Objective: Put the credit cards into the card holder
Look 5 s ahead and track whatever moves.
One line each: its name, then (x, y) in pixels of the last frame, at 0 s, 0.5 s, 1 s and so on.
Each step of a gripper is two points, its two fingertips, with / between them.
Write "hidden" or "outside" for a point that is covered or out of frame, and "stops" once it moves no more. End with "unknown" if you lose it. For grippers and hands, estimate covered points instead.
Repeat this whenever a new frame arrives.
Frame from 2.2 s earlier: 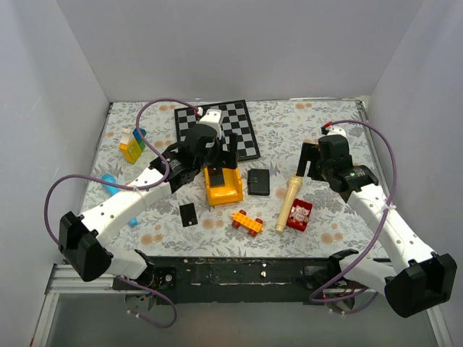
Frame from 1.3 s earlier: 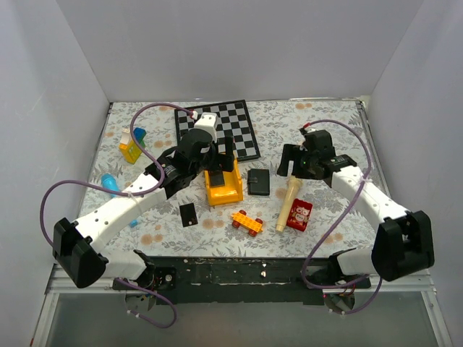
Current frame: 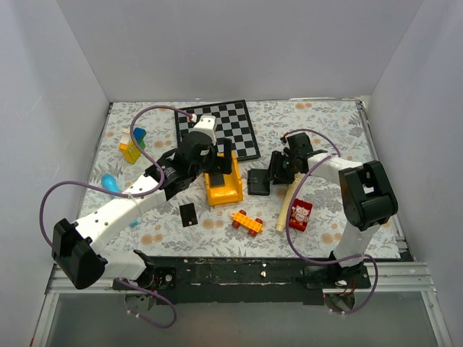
black card holder wallet: (258, 181) (258, 181) (259, 179) (264, 165) (266, 154) (262, 152) (262, 151) (264, 148) (268, 147) (269, 146) (274, 145)
robot's left gripper: (205, 156)/(231, 159) (205, 156)/(231, 159) (205, 156)/(232, 159) (214, 156)/(240, 158) (231, 145)/(252, 146) (244, 144)/(260, 146) (256, 143)/(257, 143) (259, 141)/(260, 141) (263, 140)/(264, 140) (263, 137)/(264, 137) (260, 135)/(265, 135)
robot's right gripper: (264, 180)/(273, 182) (263, 179)/(268, 181) (267, 178)/(267, 178) (272, 160)/(272, 160) (275, 150)/(275, 150) (273, 148)/(273, 148) (273, 146)/(273, 146) (272, 149)/(273, 151) stops

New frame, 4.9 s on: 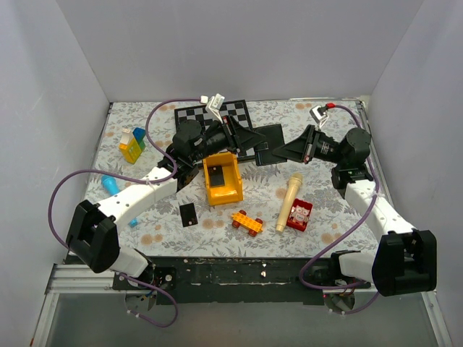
black card holder wallet: (270, 145) (287, 145) (297, 152) (287, 155) (288, 153) (289, 150) (289, 149) (288, 148) (288, 145) (276, 148) (258, 149)
robot's left gripper: (262, 136)/(265, 136) (252, 117)/(263, 115) (267, 128)/(280, 124) (275, 136)/(290, 130) (280, 142)/(293, 132) (277, 144)/(291, 131) (278, 146)/(292, 131) (286, 143)/(290, 138) (288, 142)/(289, 141) (265, 141)/(266, 140) (249, 147)/(249, 147)
robot's right gripper: (273, 151)/(273, 151) (290, 151)/(290, 151) (301, 160)/(301, 160) (293, 161)/(293, 161) (295, 161)/(295, 161) (299, 155)/(299, 155) (295, 156)/(295, 156) (292, 156)/(292, 156) (288, 160)/(301, 154) (278, 165)/(302, 153) (279, 161)/(298, 151)

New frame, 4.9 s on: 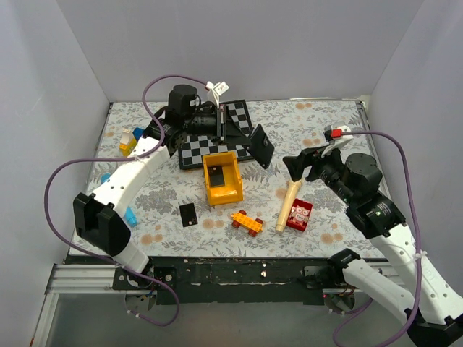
black card holder wallet: (260, 146) (251, 166) (259, 188) (259, 189) (262, 183) (266, 166) (267, 158) (264, 157) (263, 155) (266, 153) (263, 157)
robot's left gripper: (250, 142)/(251, 142) (239, 157)/(240, 158) (250, 181)/(250, 182) (247, 185)/(247, 186) (250, 179)/(249, 180) (241, 154)/(245, 171) (231, 150)/(245, 157) (247, 145)/(255, 149) (256, 150)/(257, 150) (261, 144)/(262, 145) (260, 152)/(261, 152)
robot's right gripper: (283, 157)/(304, 149) (265, 182)/(274, 167) (264, 184)/(272, 167) (264, 190)/(266, 174) (264, 185)/(264, 185) (264, 175)/(265, 175) (273, 165)/(274, 165) (265, 161)/(265, 161) (264, 159)/(264, 159) (271, 155)/(279, 154) (270, 159)/(279, 159)

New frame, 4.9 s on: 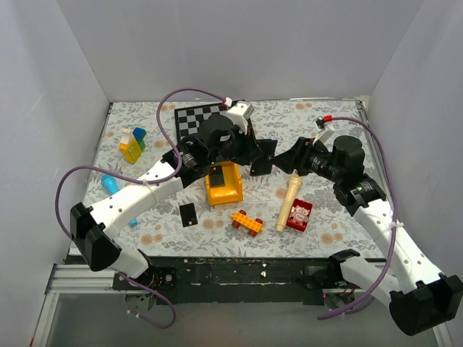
black card holder wallet: (263, 157) (264, 159) (264, 160) (264, 160) (265, 160) (262, 161) (261, 162) (262, 163) (262, 163) (258, 164) (258, 173)
robot's left gripper: (260, 151)/(262, 151) (262, 153)/(263, 154) (265, 156)/(267, 156) (264, 156)/(266, 156) (263, 154)/(264, 155) (258, 156)/(259, 157) (260, 157)/(261, 157) (261, 157)/(262, 157) (261, 157)/(263, 157) (243, 152)/(257, 154) (231, 151)/(249, 152)
robot's right gripper: (271, 159)/(280, 158) (267, 161)/(274, 161) (269, 160)/(273, 160) (276, 161)/(276, 161) (284, 166)/(284, 166) (272, 163)/(281, 162) (269, 163)/(277, 163) (270, 163)/(275, 164) stops

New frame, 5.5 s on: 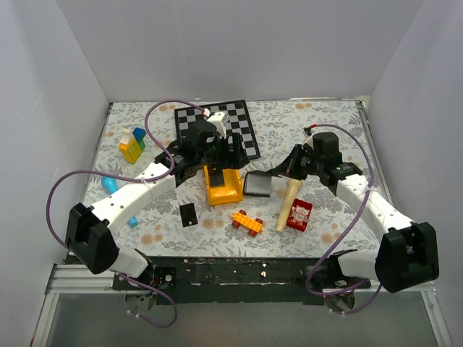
black card holder wallet: (258, 183) (276, 179) (281, 176) (284, 172) (279, 162) (275, 152) (271, 144) (268, 143) (266, 142) stops
robot's left gripper: (232, 159)/(249, 160) (236, 163)/(251, 164) (246, 175)/(259, 177) (246, 172)/(259, 173) (231, 164)/(244, 165) (228, 166)/(240, 165) (229, 156)/(237, 156) (239, 152)/(243, 156) (242, 152)/(245, 156) (245, 152)/(247, 157) (248, 145)/(249, 150)
robot's right gripper: (275, 170)/(275, 170) (291, 173)/(291, 173) (302, 187)/(302, 187) (290, 162)/(290, 162) (271, 160)/(271, 160) (271, 144)/(271, 144) (280, 125)/(280, 125) (279, 124)/(279, 124) (277, 123)/(277, 123) (278, 121)/(278, 121) (278, 119)/(278, 119)

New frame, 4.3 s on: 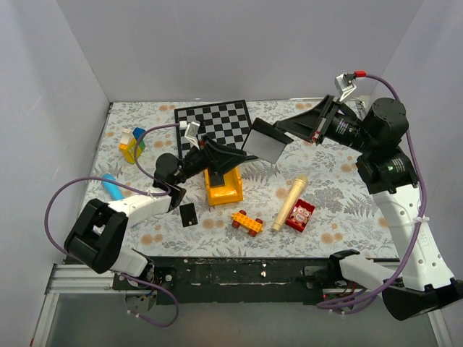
black card holder wallet: (266, 141) (266, 139) (266, 138) (266, 139) (267, 141) (267, 144) (266, 164) (264, 184) (265, 188) stops
robot's left gripper: (243, 152)/(246, 156) (247, 147)/(248, 152) (251, 145)/(252, 148) (253, 143)/(253, 146) (260, 150)/(259, 151) (257, 154)/(256, 153) (220, 139)/(230, 137) (213, 156)/(225, 153) (215, 161)/(227, 158) stops
robot's right gripper: (278, 122)/(278, 122) (278, 119)/(278, 119) (278, 118)/(278, 118) (277, 118)/(277, 118) (276, 120)/(276, 120) (277, 124)/(277, 124) (279, 146)/(279, 146) (276, 177)/(276, 177) (289, 189)/(301, 193) (272, 177)/(272, 177) (267, 187)/(267, 187)

